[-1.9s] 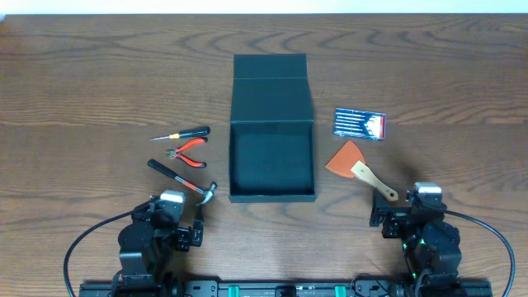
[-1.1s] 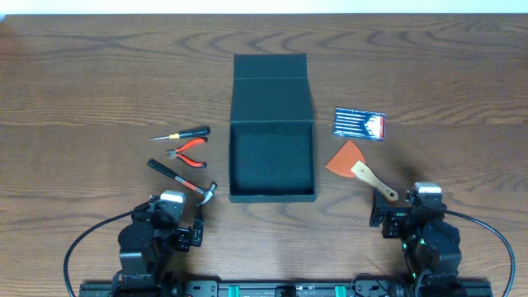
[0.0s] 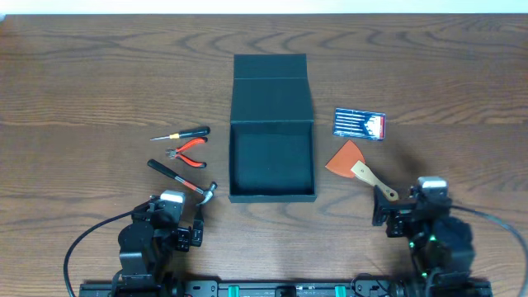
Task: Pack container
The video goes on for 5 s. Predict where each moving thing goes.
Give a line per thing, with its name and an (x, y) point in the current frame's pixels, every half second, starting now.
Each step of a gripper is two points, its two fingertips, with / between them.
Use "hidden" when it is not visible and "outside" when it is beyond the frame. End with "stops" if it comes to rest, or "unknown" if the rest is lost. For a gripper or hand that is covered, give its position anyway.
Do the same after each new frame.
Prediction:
orange scraper with wooden handle: (357, 168) (357, 168) (357, 168) (357, 168) (358, 168) (360, 166) (361, 166) (352, 167) (338, 152) (319, 141) (300, 159)
robot's right gripper: (377, 187)/(419, 186) (380, 167)/(428, 160) (370, 163)/(413, 158) (361, 171)/(396, 157) (357, 181)/(390, 167) (358, 186)/(389, 175) (369, 184)/(380, 182) (359, 193)/(365, 191) (354, 177)/(359, 175) (326, 151)/(333, 147) (284, 166)/(293, 158)

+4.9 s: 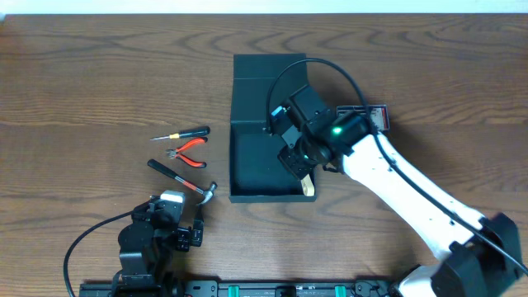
orange scraper with wooden handle: (300, 159) (300, 159) (299, 158) (288, 158) (277, 161) (279, 162) (278, 162) (282, 156) (285, 152) stops
robot's right gripper: (286, 162)/(292, 157) (287, 167)/(304, 153) (290, 171)/(305, 160) (292, 168)/(296, 164) (272, 171)/(276, 165) (264, 172)/(278, 152) (265, 170)/(281, 148) (283, 159)/(299, 138) (289, 130)/(324, 101) (362, 91)/(402, 71) (347, 106)/(371, 92)

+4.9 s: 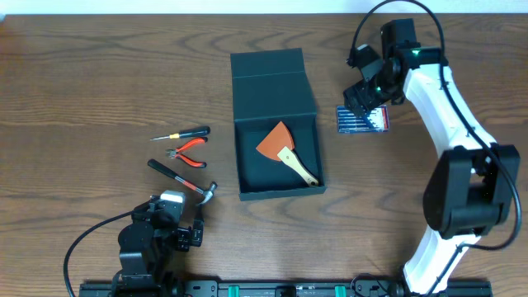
blue precision screwdriver set: (362, 119) (362, 119) (362, 119) (361, 123) (357, 131) (353, 139) stops
robot's right gripper: (347, 105)/(376, 89) (355, 94)/(357, 93) (369, 98)/(369, 98) (372, 103)/(372, 103) (374, 125)/(374, 125) (371, 135)/(371, 135) (371, 114)/(389, 105) (342, 139)/(371, 113) (343, 150)/(369, 125) (339, 154)/(364, 130) (344, 150)/(370, 128)

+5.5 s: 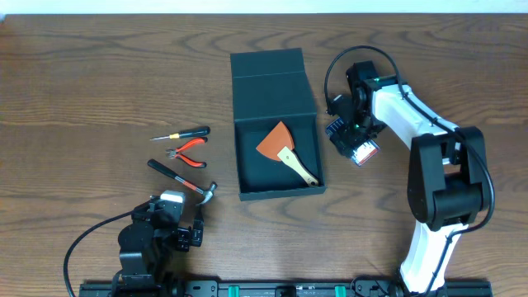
blue precision screwdriver set: (352, 139) (351, 133) (350, 126) (348, 120) (328, 117) (308, 114) (280, 133) (277, 152) (275, 163) stops
robot's right gripper: (341, 153)/(367, 132) (345, 149)/(363, 135) (342, 150)/(360, 135) (340, 129)/(359, 114) (341, 116)/(361, 100) (314, 117)/(332, 98) (271, 149)/(283, 124) (273, 163)/(285, 140) (274, 174)/(287, 147) (271, 177)/(287, 145) (296, 134)/(327, 99)

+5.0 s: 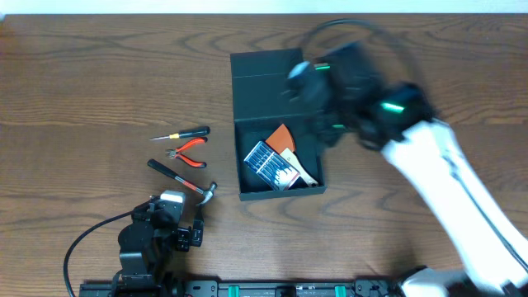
robot's left gripper: (158, 200)/(200, 210) (158, 200)/(200, 210) (158, 200)/(199, 210) (158, 200)/(200, 210) (158, 200)/(199, 210) (132, 159)/(180, 155) (148, 180)/(175, 147) (173, 190)/(194, 159) (181, 202)/(201, 172) (189, 200)/(200, 182) (194, 192)/(195, 190)
robot's right gripper: (296, 134)/(327, 99) (350, 168)/(393, 139) (355, 192)/(398, 169) (355, 195)/(397, 173) stops

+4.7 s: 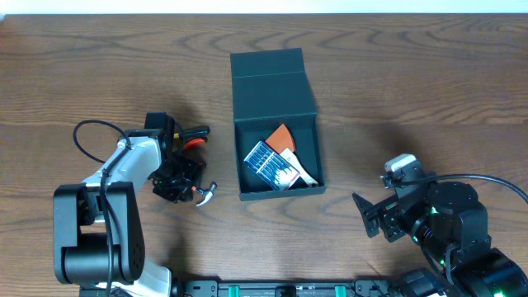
small claw hammer: (185, 181) (183, 183) (192, 167) (225, 148) (257, 136) (277, 153) (279, 160) (280, 164) stops
robot's left gripper: (191, 195)/(197, 187) (194, 190)/(195, 189) (187, 168)/(188, 167) (215, 131)/(216, 130) (279, 135)/(279, 134) (299, 154)/(299, 153) (300, 161)/(300, 160) (298, 167)/(300, 164) (291, 158)/(303, 131) (183, 158)/(196, 115) (175, 177)/(190, 142)

